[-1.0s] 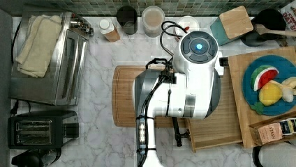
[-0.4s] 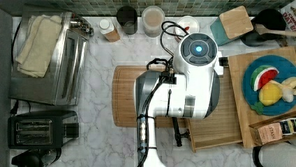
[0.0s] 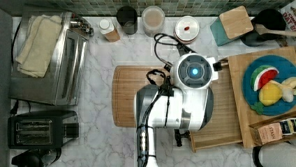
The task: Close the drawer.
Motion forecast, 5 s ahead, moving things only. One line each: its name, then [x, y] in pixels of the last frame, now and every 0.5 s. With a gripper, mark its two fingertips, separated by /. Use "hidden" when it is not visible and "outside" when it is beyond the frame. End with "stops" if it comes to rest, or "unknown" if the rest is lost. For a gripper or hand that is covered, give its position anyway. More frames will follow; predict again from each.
wooden drawer with black handle: [211, 106] [211, 106] [211, 106] [211, 106] [211, 106] [211, 106] [211, 106] [217, 105] [222, 104] [231, 102] [251, 99]
small green bowl: hidden [200, 97] [200, 97] [200, 97] [200, 97] [200, 97] [200, 97] [206, 96] [211, 95] [217, 94] hidden
gripper: [181, 78]/[178, 76] [166, 88]/[163, 86] [146, 92]/[141, 93] [149, 96]/[146, 97] [153, 102]/[149, 103] [155, 115]/[152, 116] [166, 115]/[162, 116] [176, 115]/[172, 116] [181, 112]/[177, 113] [190, 110]/[186, 111] [211, 103]/[207, 104]

